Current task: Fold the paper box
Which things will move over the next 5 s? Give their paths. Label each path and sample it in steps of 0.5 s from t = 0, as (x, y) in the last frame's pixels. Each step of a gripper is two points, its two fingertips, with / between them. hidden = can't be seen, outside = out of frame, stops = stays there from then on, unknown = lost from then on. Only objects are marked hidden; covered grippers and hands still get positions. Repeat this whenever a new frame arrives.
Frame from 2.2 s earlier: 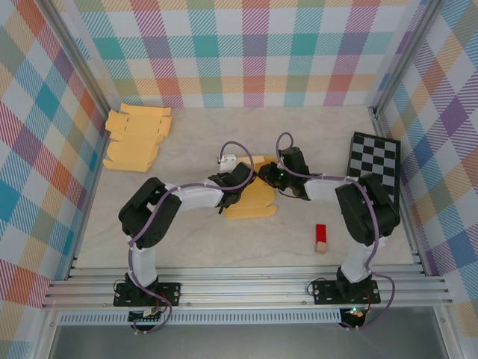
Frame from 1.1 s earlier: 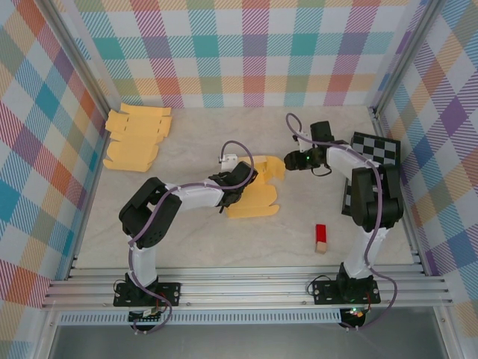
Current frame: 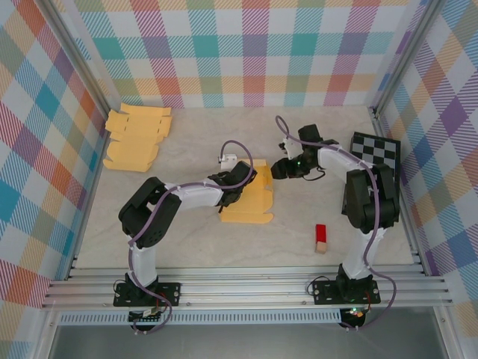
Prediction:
robot's right gripper: (271, 176)/(280, 175) (275, 188)/(284, 187) (277, 180)/(286, 179) (286, 172)/(297, 169) (279, 175)/(283, 174) (280, 172)/(281, 172) (269, 175)/(273, 178) (263, 176)/(270, 179) (264, 166)/(275, 166) (303, 161)/(312, 155) (275, 182)/(281, 174)

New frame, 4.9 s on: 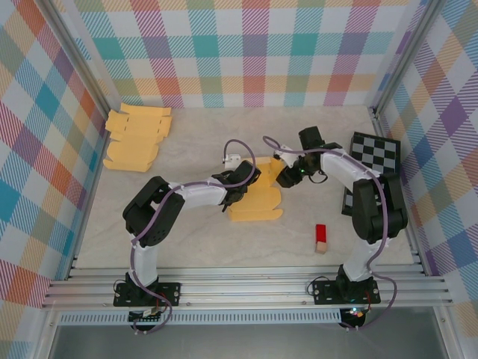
robot's left gripper: (230, 178)/(231, 178) (231, 178)/(232, 178) (235, 177)/(236, 177) (238, 178)/(239, 178) (242, 177)/(242, 177) (242, 176)/(243, 176) (234, 176)/(235, 176) (233, 177)/(234, 177) (235, 177)/(236, 177) (233, 177)/(234, 177) (230, 179)/(231, 179)
robot's right gripper: (279, 181)/(284, 173) (275, 179)/(281, 171) (300, 164)/(305, 154) (286, 186)/(290, 176) (279, 180)/(284, 170) (275, 172)/(282, 163) (273, 176)/(281, 169) (275, 181)/(284, 174) (275, 181)/(284, 178) (281, 189)/(291, 188) (279, 196)/(288, 195)

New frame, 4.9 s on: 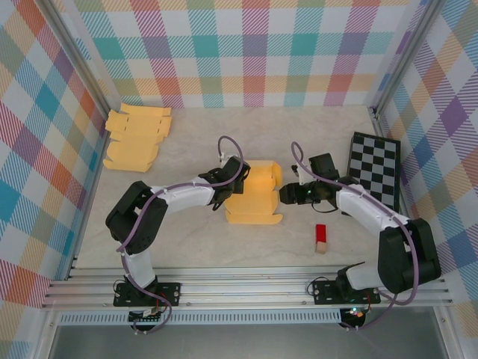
yellow paper box: (255, 191) (255, 184) (255, 177) (253, 172) (249, 172) (247, 176) (245, 181) (251, 185) (259, 187) (263, 192) (264, 193)
robot's left gripper: (231, 179)/(232, 179) (227, 168)/(227, 168) (228, 166)/(229, 166) (231, 159)/(232, 159) (227, 161)/(228, 161) (221, 164)/(222, 164) (223, 165)/(224, 165) (230, 169)/(231, 169) (235, 173)/(236, 173) (235, 183)/(236, 183) (235, 182)/(236, 182)
robot's right gripper: (280, 196)/(291, 195) (275, 189)/(286, 190) (276, 185)/(278, 186) (275, 177)/(275, 178) (275, 166)/(283, 164) (282, 166)/(294, 155) (277, 178)/(285, 162) (265, 176)/(274, 162) (271, 167)/(278, 163) (275, 175)/(278, 175) (276, 174)/(280, 174)

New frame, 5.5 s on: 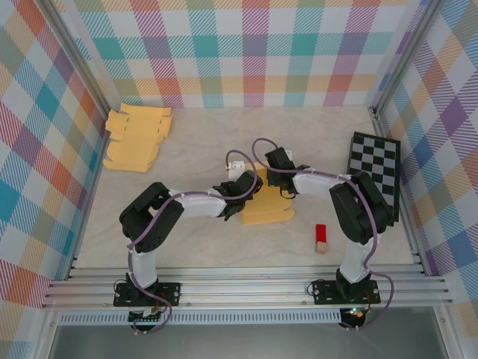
yellow paper box: (265, 193) (261, 193) (257, 193) (253, 193) (253, 194) (251, 192) (249, 188) (246, 185) (243, 182) stops
robot's left gripper: (236, 182)/(237, 182) (235, 183)/(236, 183) (226, 181)/(227, 181) (226, 181)/(227, 181) (226, 181)/(227, 181) (226, 184)/(236, 186) (219, 177)/(234, 177) (212, 156)/(225, 153) (231, 151)/(237, 149) stops
robot's right gripper: (278, 175)/(281, 175) (277, 179)/(289, 179) (273, 171)/(287, 170) (266, 159)/(275, 160) (267, 165)/(269, 166) (273, 166)/(275, 167) (276, 169)/(282, 170) (274, 170)/(284, 172) (271, 165)/(281, 167) (268, 170)/(278, 171) (265, 156)/(276, 157)

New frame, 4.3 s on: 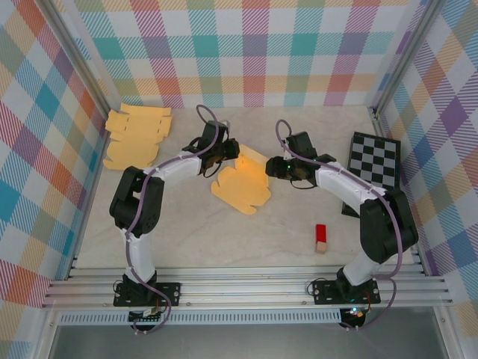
yellow paper box: (243, 179) (245, 179) (246, 179) (248, 181) (249, 182) (249, 182) (250, 175) (251, 164) (245, 173) (243, 193) (239, 200)
robot's left gripper: (233, 148)/(236, 148) (232, 150)/(235, 149) (232, 150)/(234, 149) (225, 154)/(235, 152) (200, 191)/(210, 186) (221, 206)/(233, 199) (231, 201)/(234, 199) (230, 179)/(231, 179) (225, 170)/(226, 170) (223, 182)/(223, 183) (223, 181)/(223, 182)
robot's right gripper: (268, 169)/(278, 171) (266, 163)/(277, 164) (267, 163)/(277, 164) (271, 167)/(277, 168) (274, 166)/(280, 168) (275, 167)/(282, 168) (276, 167)/(282, 168) (278, 166)/(288, 169) (268, 136)/(279, 124) (257, 160)/(257, 143) (248, 177)/(246, 161)

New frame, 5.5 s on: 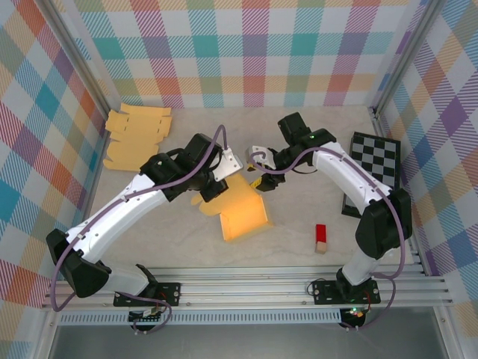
yellow paper box: (235, 206) (239, 197) (238, 197) (238, 198) (233, 205) (223, 210) (214, 212) (214, 212) (214, 212) (216, 210) (219, 208)
robot's left gripper: (222, 181)/(223, 182) (227, 180)/(227, 180) (228, 180)/(229, 181) (229, 179)/(230, 179) (231, 180)/(231, 180) (235, 177)/(235, 178) (230, 184)/(230, 184) (206, 169)/(213, 195) (212, 177)/(214, 198) (214, 193)/(214, 194) (216, 192)/(216, 193)
robot's right gripper: (251, 187)/(248, 171) (251, 186)/(249, 171) (271, 170)/(270, 153) (262, 176)/(260, 159) (254, 182)/(251, 166) (253, 198)/(250, 184) (272, 175)/(274, 161) (273, 181)/(275, 166) (266, 186)/(267, 170) (258, 196)/(258, 180) (248, 198)/(247, 182)

